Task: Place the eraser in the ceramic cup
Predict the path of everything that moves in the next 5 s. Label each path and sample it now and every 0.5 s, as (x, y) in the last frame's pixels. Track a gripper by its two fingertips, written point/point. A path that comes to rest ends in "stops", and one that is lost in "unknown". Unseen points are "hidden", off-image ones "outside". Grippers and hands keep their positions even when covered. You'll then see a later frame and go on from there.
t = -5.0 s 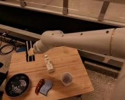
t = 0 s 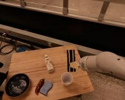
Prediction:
black and white striped eraser: (71, 61) (67, 62) (72, 65) (72, 68) (70, 71) (71, 73) (70, 74) (67, 76) (66, 77) (66, 77) (65, 78)
robot's right gripper: (73, 64)/(75, 63) (68, 64)/(69, 63) (74, 68)/(76, 67) (74, 70)/(76, 70) (71, 73)/(73, 73) (73, 75)/(74, 75) (71, 77)/(72, 76) (68, 78)/(70, 77) (66, 79)/(70, 78) (65, 79)/(76, 78) (63, 79)/(74, 77)

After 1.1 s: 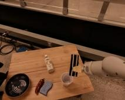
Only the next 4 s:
black and white striped eraser: (74, 65) (72, 69) (70, 71) (71, 73) (69, 74) (66, 76) (66, 77) (66, 77) (65, 78)
robot's right gripper: (76, 68)/(77, 68) (73, 71)/(74, 70) (71, 74)/(73, 74) (73, 75)/(74, 75) (71, 77)/(72, 76) (68, 78)/(70, 78) (65, 80)/(71, 78) (65, 79)/(75, 77) (63, 78)/(74, 76)

